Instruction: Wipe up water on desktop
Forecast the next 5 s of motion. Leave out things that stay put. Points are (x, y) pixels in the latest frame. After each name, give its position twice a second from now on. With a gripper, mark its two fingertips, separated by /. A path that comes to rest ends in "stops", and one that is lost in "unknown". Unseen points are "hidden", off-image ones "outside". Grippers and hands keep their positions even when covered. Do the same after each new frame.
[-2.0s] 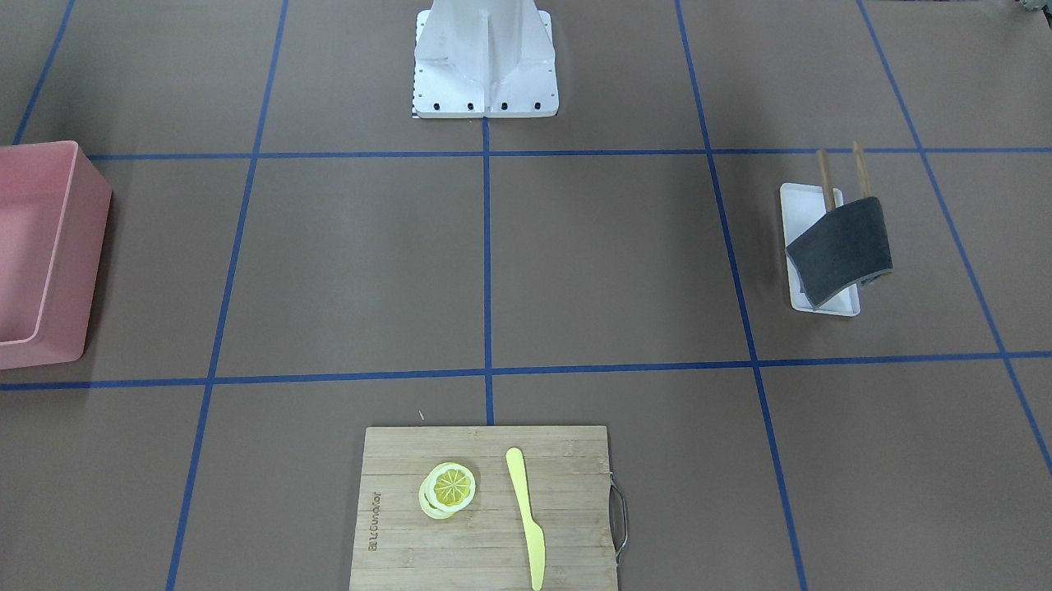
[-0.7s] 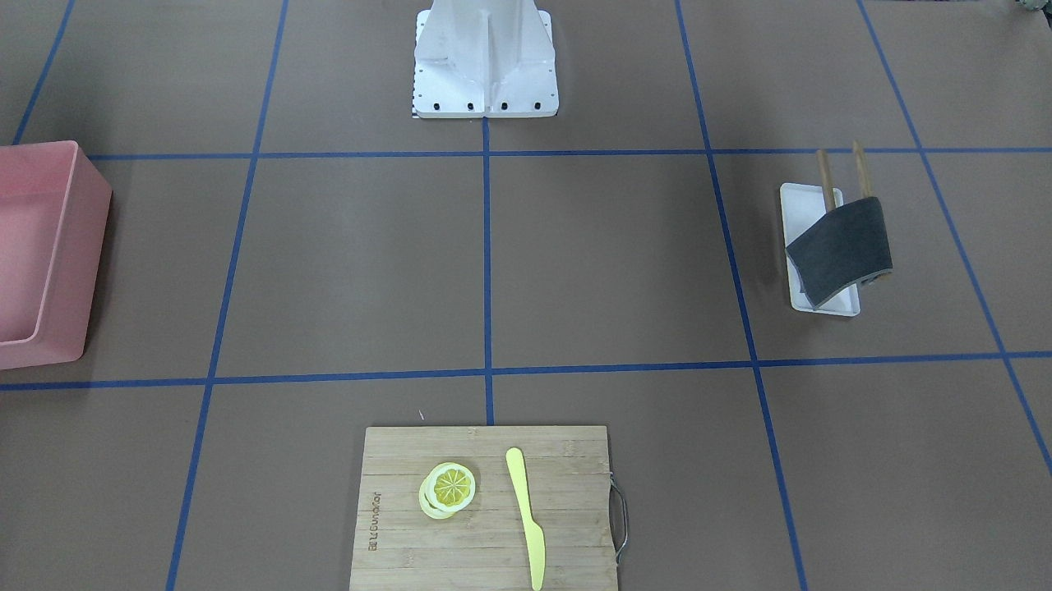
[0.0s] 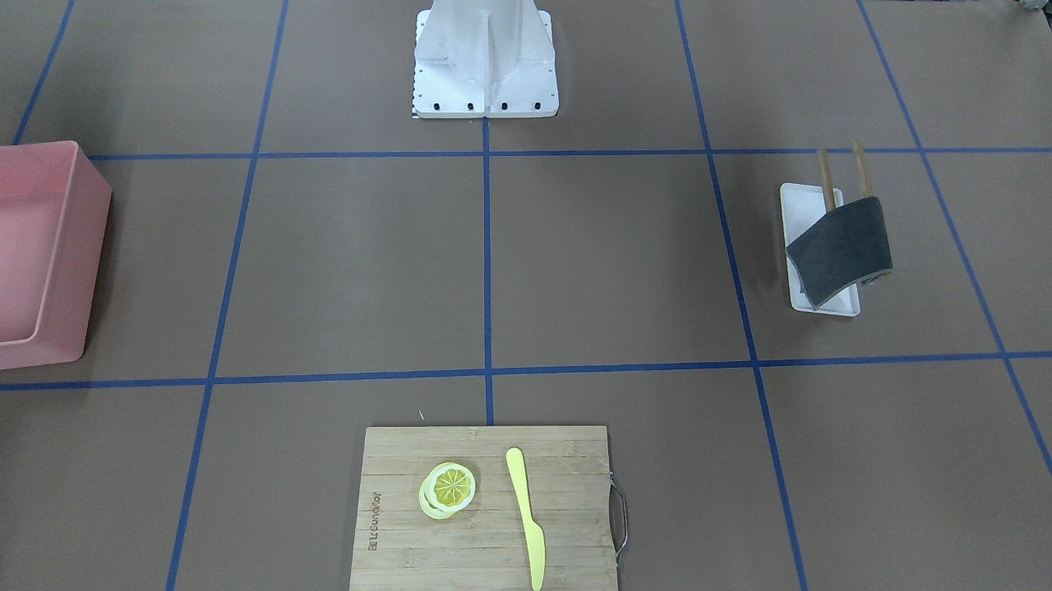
dark grey cloth: (842, 250) (842, 250) (842, 250) (842, 250) (844, 251) (852, 251) (861, 250) (866, 256) (849, 282) (768, 277) (688, 272)
robot's left gripper: outside outside/(998, 226) (945, 242)/(890, 225) (913, 241)/(874, 228) (898, 239)/(878, 232) (891, 237)/(881, 233) (884, 225)/(883, 224) (907, 234)/(905, 233) (875, 255)/(874, 255) (779, 265)/(778, 265) (676, 248)/(675, 248)
robot's right gripper: outside outside outside outside outside outside outside outside outside (130, 194)/(43, 228) (330, 196)/(258, 230)

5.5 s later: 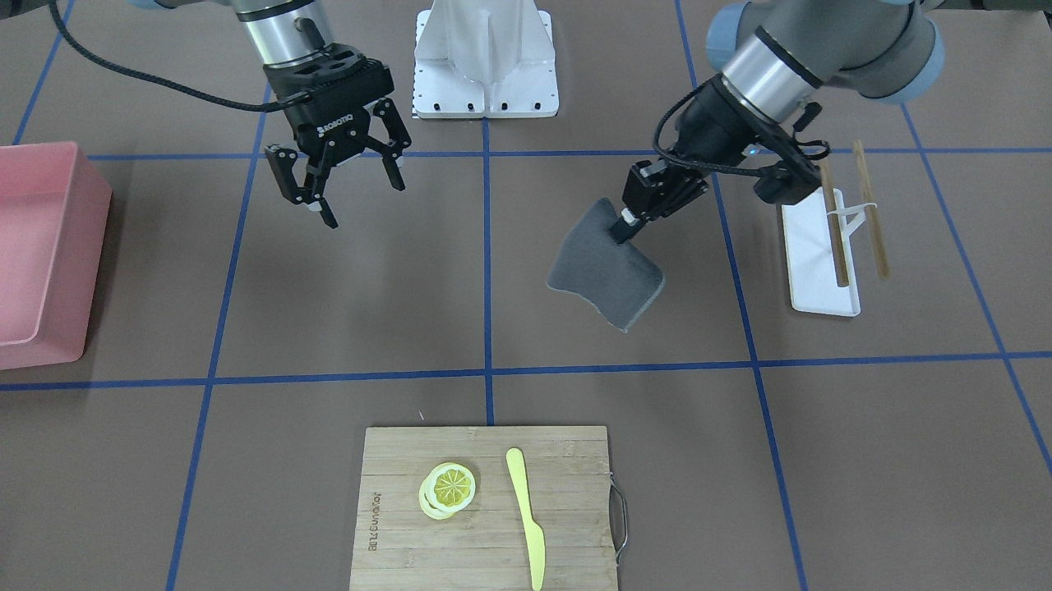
dark grey cloth: (607, 268) (546, 231) (485, 194) (442, 184) (420, 207) (369, 240) (285, 283) (269, 289) (271, 284) (273, 279) (330, 270)
robot's left gripper: (559, 213)/(558, 213) (490, 164)/(488, 164) (465, 143)/(463, 142) (460, 145)/(458, 145) (499, 168)/(480, 165) (638, 230)/(586, 217) (836, 268)/(778, 251) outside/(1005, 240) outside outside outside
robot's right gripper: (424, 188)/(366, 220) (438, 185)/(386, 214) (438, 187)/(389, 214) (420, 201)/(406, 209) (401, 209)/(400, 209) (343, 240)/(341, 241) (226, 287)/(223, 287) (198, 280)/(195, 280) (222, 245)/(220, 245) (234, 229)/(232, 229) (355, 233)/(353, 233)

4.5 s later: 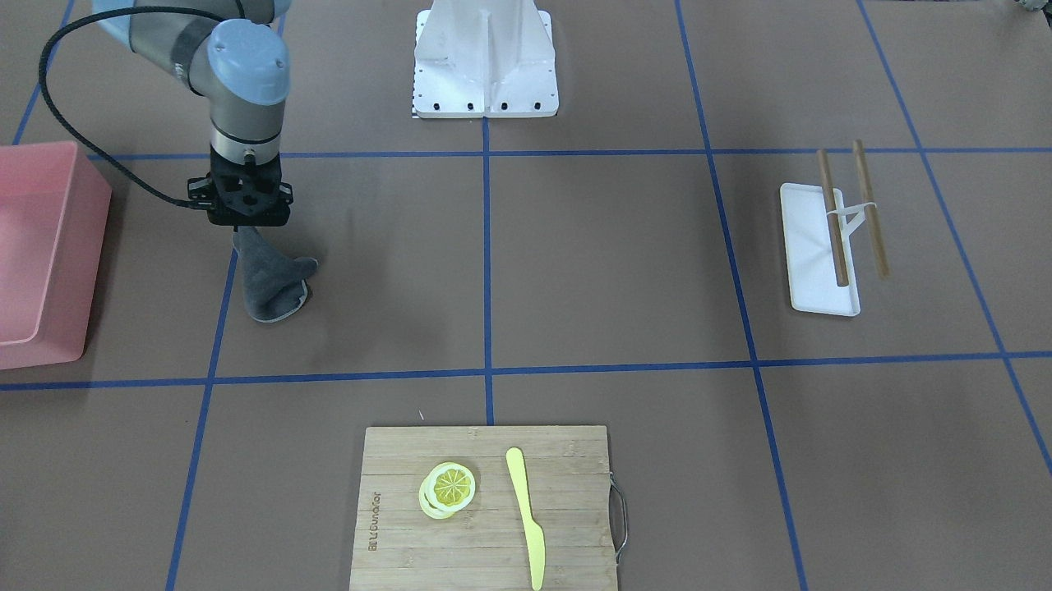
dark grey cloth: (273, 279) (332, 270) (390, 260) (449, 251) (346, 229) (344, 229) (379, 237) (403, 241) (388, 233) (373, 224) (273, 203)
robot's right gripper: (237, 229)/(235, 229) (359, 233)/(357, 233) (494, 234)/(492, 234) (460, 227)/(458, 227) (306, 209)/(305, 209) (167, 206)/(165, 205) (277, 230)/(275, 229) (451, 206)/(449, 206) (470, 196)/(468, 196) (354, 193)/(352, 193) (235, 171)/(233, 170)

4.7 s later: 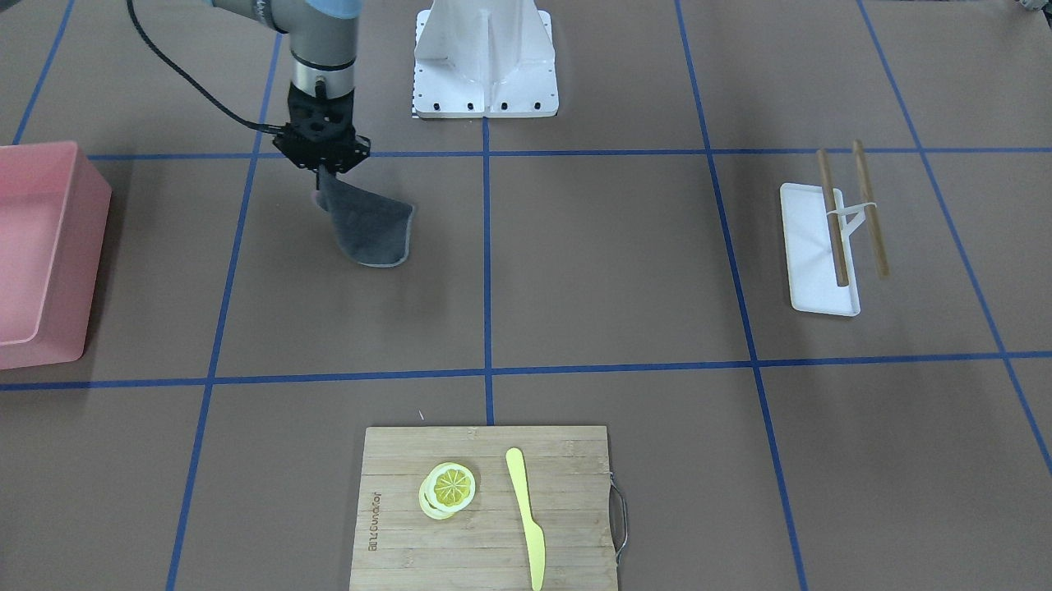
dark grey cloth: (368, 222) (230, 194) (95, 167) hidden hidden hidden (18, 230) stops
robot's right gripper: (309, 188)/(307, 188) (213, 156)/(210, 155) (36, 111)/(34, 111) outside outside outside outside outside outside outside outside

